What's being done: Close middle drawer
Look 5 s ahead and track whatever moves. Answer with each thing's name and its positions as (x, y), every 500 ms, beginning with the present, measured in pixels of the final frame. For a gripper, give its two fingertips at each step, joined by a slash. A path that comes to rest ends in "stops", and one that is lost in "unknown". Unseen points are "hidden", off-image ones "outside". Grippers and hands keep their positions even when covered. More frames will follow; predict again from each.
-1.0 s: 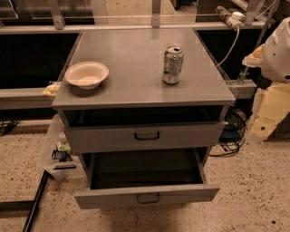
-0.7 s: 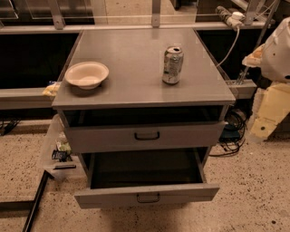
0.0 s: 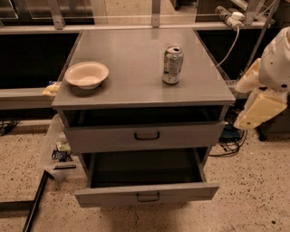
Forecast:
robot gripper: (236, 88)/(236, 126) (217, 122)/(217, 132) (198, 150)/(198, 157) (187, 169)/(187, 175) (187, 179)/(186, 185) (182, 200)/(182, 206) (179, 209)/(180, 215) (179, 211)/(180, 217) (181, 209)/(182, 215) (178, 211)/(178, 217) (177, 210)/(178, 216)

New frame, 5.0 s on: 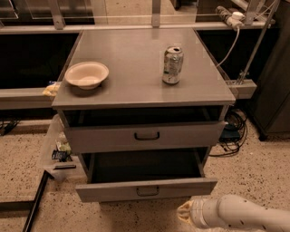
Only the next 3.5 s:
gray drawer with black handle: (146, 176) (146, 176) (146, 176) (146, 174) (145, 169) (145, 166) (145, 164) (145, 162)
robot gripper: (177, 210)/(178, 216) (176, 202)/(177, 207) (177, 193)/(177, 199) (176, 187)/(176, 193) (176, 181)/(177, 186) (178, 181)/(178, 186) (180, 181)/(180, 186) (181, 181)/(181, 186)

